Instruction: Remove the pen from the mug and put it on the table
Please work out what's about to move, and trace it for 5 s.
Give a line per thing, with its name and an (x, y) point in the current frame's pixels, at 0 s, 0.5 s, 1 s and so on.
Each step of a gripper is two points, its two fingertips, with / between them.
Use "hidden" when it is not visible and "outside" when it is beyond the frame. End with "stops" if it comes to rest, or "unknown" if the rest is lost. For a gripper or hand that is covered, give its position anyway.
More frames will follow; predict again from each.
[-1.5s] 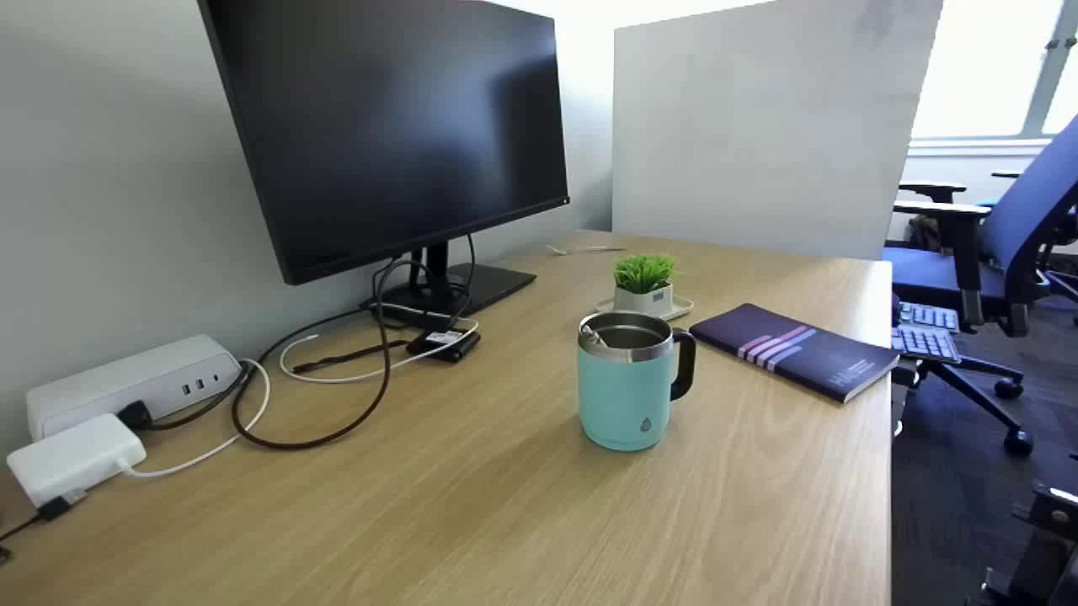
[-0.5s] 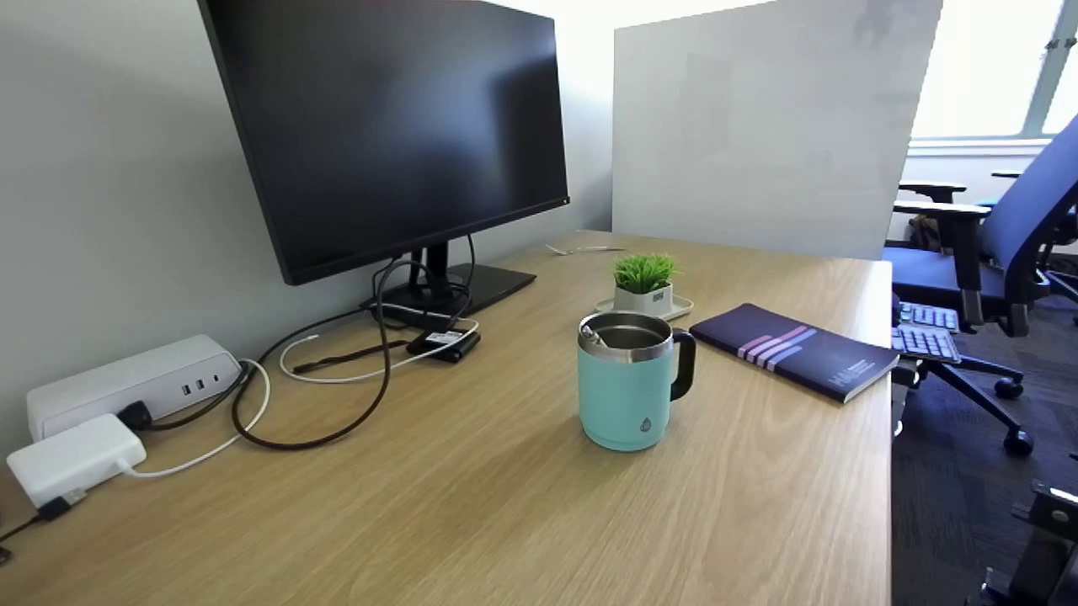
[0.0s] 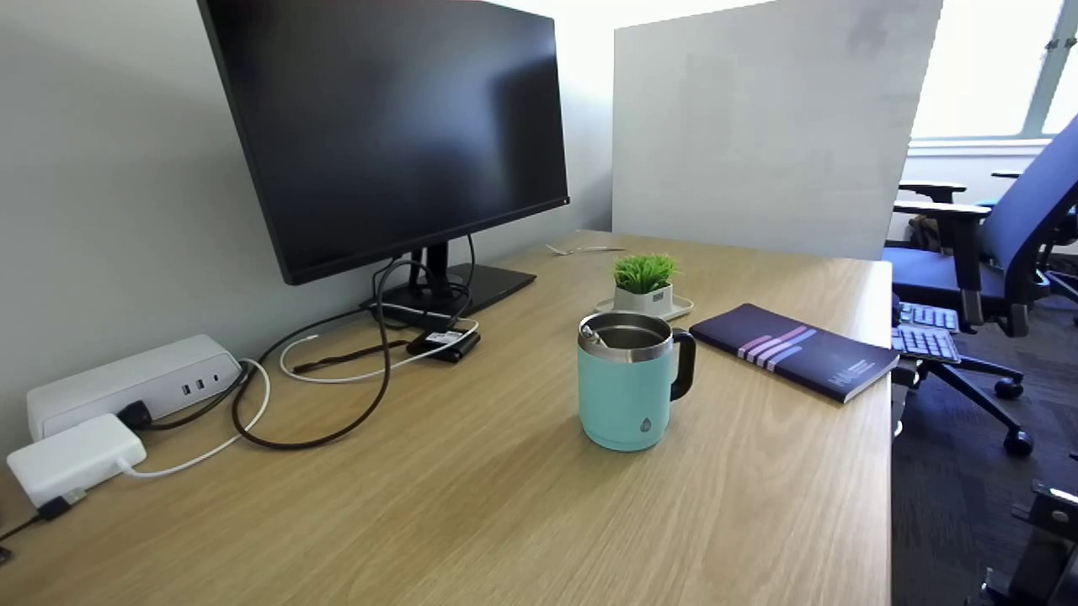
gripper: outside (774, 61)/(671, 51) (724, 135)/(622, 133) (655, 197)/(562, 188) (639, 229)/(548, 218) (648, 264)/(557, 255) (650, 281)/(562, 273) (643, 288)/(567, 281) (647, 301)/(578, 295) (640, 306)/(584, 301) (644, 312)/(588, 306)

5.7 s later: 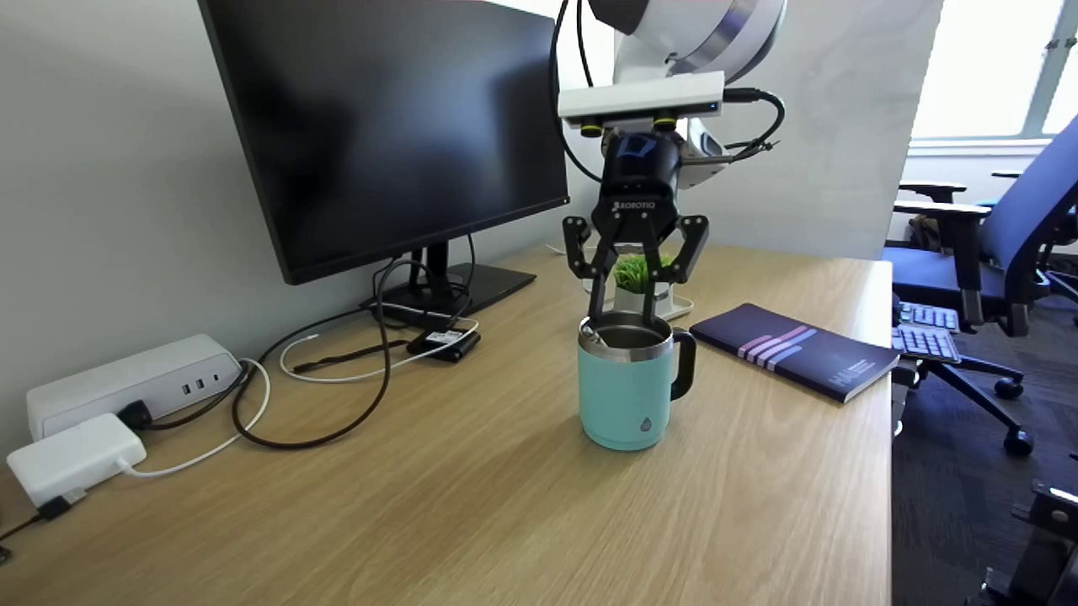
gold pen: (617, 364) (616, 364) (613, 366) (611, 367) (611, 371) (611, 374) (606, 351) (597, 261) (608, 188) (674, 187) (732, 208)
turquoise mug with black handle: (628, 380) (628, 380) (622, 381) (622, 382) (622, 386) (621, 389) (616, 387) (609, 373) (603, 364) stops
gripper: (649, 325)/(598, 321) (648, 335)/(595, 330) (637, 343)/(588, 337) (630, 345)/(586, 341) (633, 361)/(588, 355) (614, 371)/(593, 368) (605, 365)/(592, 363) (581, 258)/(569, 256) (611, 173)/(597, 172) (681, 183)/(667, 183) (748, 209)/(735, 209)

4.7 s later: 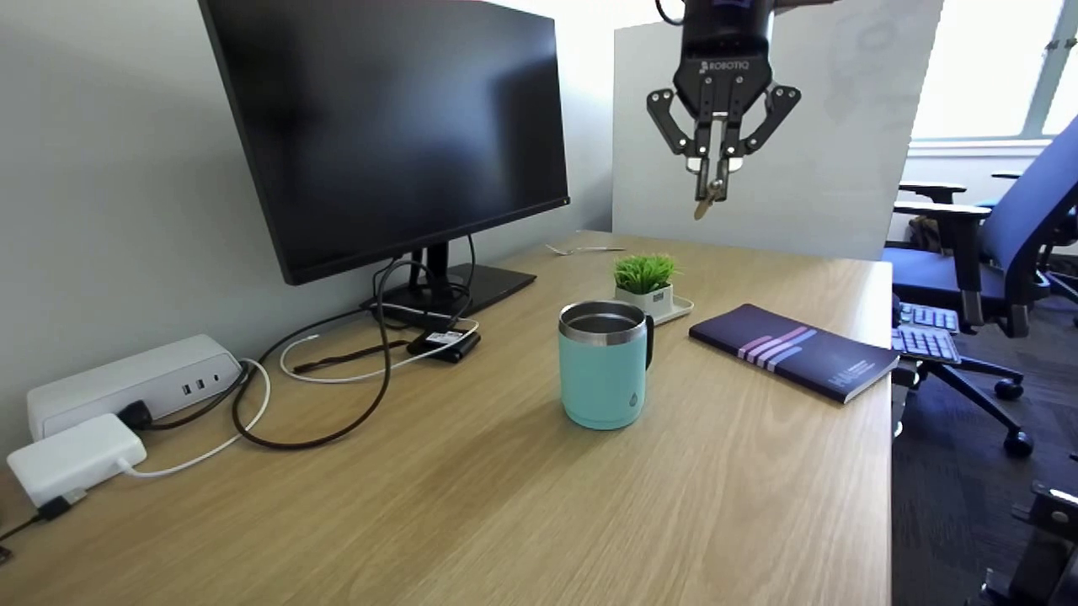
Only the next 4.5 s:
gold pen: (707, 200) (753, 215) (768, 235) (772, 268) (762, 302) (752, 318) (747, 325) stops
gripper: (714, 199)/(701, 199) (765, 215)/(752, 215) (777, 234)/(765, 234) (785, 271)/(775, 271) (770, 316)/(759, 315) (760, 327)/(750, 326) (765, 326)/(735, 323) (765, 302)/(701, 295) (768, 165)/(693, 146) (881, 90)/(813, 67)

